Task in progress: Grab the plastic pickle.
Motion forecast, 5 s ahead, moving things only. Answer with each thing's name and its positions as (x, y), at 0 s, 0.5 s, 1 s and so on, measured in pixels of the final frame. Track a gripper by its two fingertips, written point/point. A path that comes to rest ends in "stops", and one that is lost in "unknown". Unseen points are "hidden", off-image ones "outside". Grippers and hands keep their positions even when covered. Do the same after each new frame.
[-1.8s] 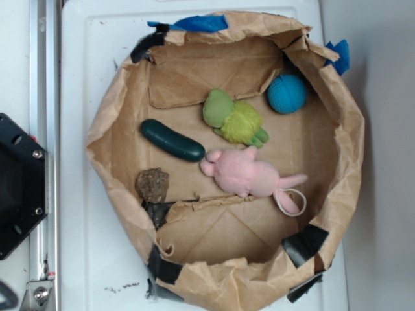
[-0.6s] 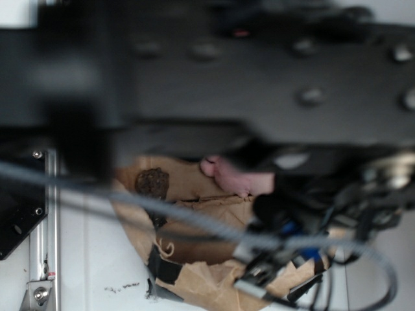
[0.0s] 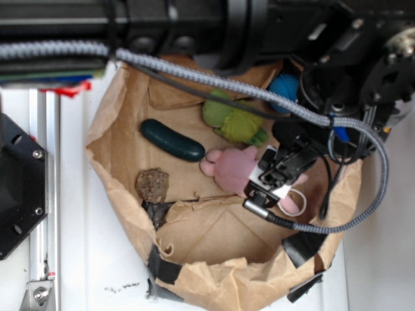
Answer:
dark green plastic pickle: (172, 140) (172, 140) (172, 140) (172, 140) (172, 140) (172, 140) (172, 140) (172, 142) (173, 147) (182, 152) (192, 152)
brown rock: (152, 185) (152, 185) (152, 185) (152, 185) (152, 185) (152, 185) (152, 185) (153, 187) (153, 188) (158, 185) (162, 183)
robot's right gripper: (306, 134)/(272, 190) (304, 134)/(270, 190) (223, 127)/(183, 181) (224, 116)/(189, 170) (225, 116)/(190, 170) (190, 123)/(157, 174) (172, 122)/(145, 174) (178, 128)/(154, 179) (174, 136)/(153, 181) (171, 151)/(159, 174) (181, 154)/(173, 170)

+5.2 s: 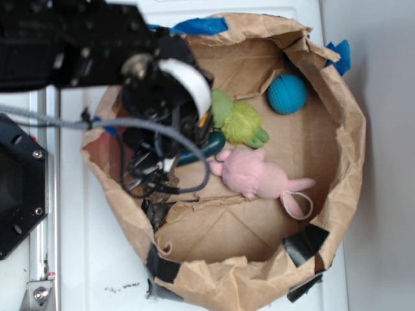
brown rock: (162, 183) (162, 184) (161, 185) (163, 184) (163, 183) (163, 183) (163, 183) (163, 183) (163, 183) (140, 180) (142, 177)
green plush turtle: (235, 119) (235, 119) (236, 119) (239, 120) (239, 120) (239, 120) (239, 120) (238, 120) (241, 121) stops
robot's right gripper: (185, 147)/(175, 168) (200, 129)/(187, 183) (218, 125)/(219, 181) (229, 128)/(234, 183) (228, 135)/(230, 190) (227, 142)/(228, 197) (223, 134)/(226, 188) (210, 136)/(214, 190) (209, 135)/(212, 188) (176, 132)/(177, 185) (179, 141)/(180, 181)

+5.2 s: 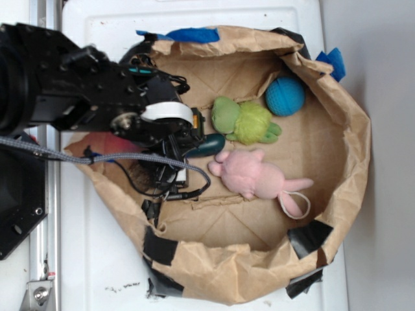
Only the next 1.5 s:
dark green plastic pickle: (191, 148) (207, 148) (250, 137) (288, 130)
robot's right gripper: (181, 143)/(181, 178) (186, 142)/(183, 175) (237, 125)/(221, 163) (282, 120)/(263, 159)

